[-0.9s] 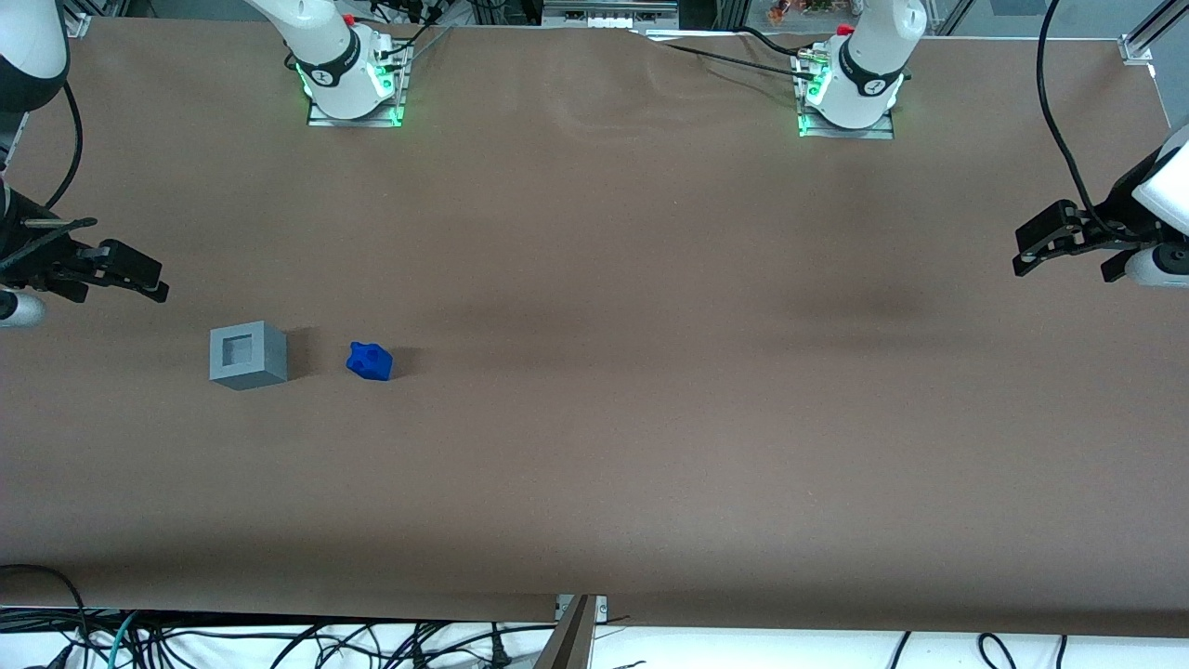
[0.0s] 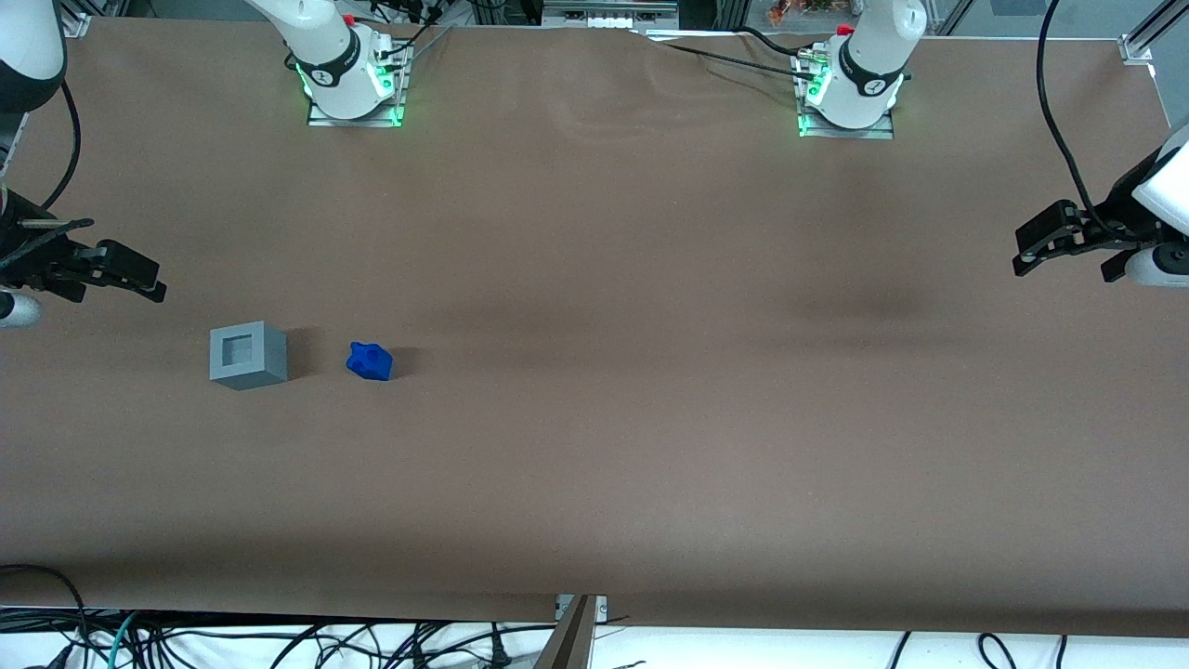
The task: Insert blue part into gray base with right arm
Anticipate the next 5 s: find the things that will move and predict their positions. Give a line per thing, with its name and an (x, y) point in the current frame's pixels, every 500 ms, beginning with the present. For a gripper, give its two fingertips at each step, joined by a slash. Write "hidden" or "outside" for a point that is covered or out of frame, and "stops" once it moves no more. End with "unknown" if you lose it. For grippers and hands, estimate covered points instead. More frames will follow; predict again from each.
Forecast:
blue plastic part: (370, 361) (370, 361) (370, 361) (370, 361) (370, 361) (370, 361) (370, 361) (370, 361) (369, 361) (368, 362) (316, 368)
gripper: (86, 296)/(160, 296) (88, 296)/(161, 296) (88, 296)/(161, 296) (103, 302)/(175, 300) (198, 334)/(266, 326) (268, 357)/(329, 349) (306, 368)/(362, 364) (322, 360)/(375, 359) (331, 360)/(381, 360) (349, 360)/(375, 361) (296, 366)/(325, 364)

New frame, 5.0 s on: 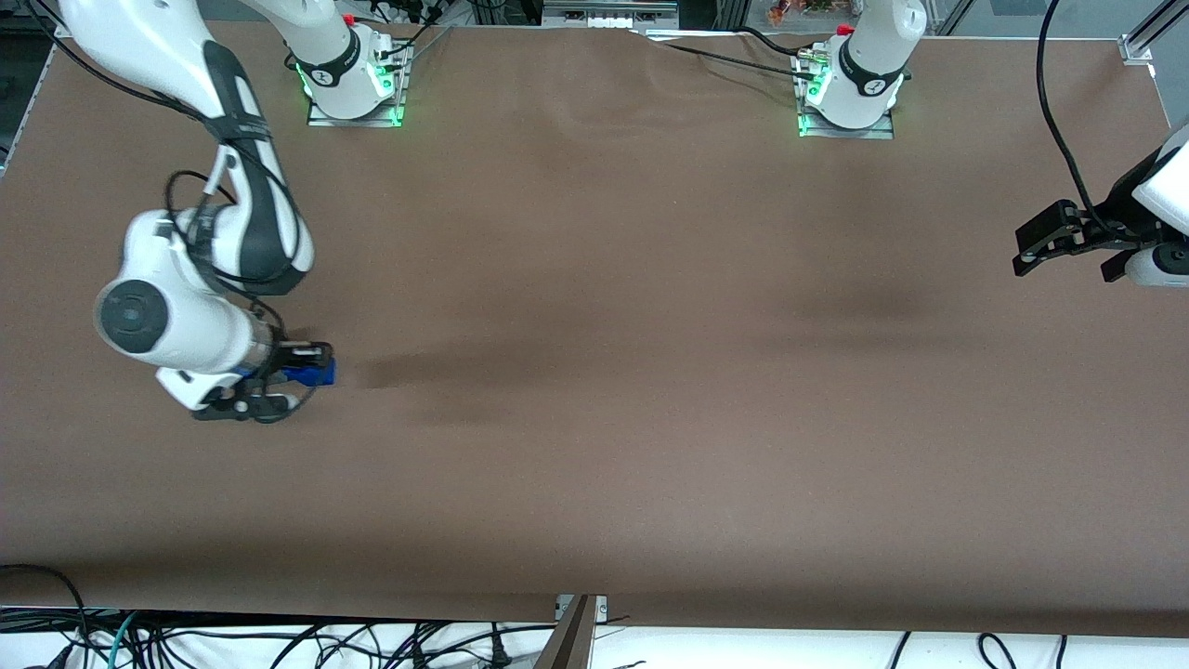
blue plastic part: (312, 368) (222, 361) (220, 354) (226, 348) (231, 344) stops
gripper: (287, 365)/(317, 363) (196, 360)/(226, 353) (192, 356)/(222, 349) (197, 350)/(227, 344) (205, 347)/(234, 341) (212, 347)/(243, 341) (162, 372)/(221, 359) (71, 351)/(147, 332) (35, 356)/(120, 337) (49, 315)/(134, 303) (46, 288)/(125, 280)

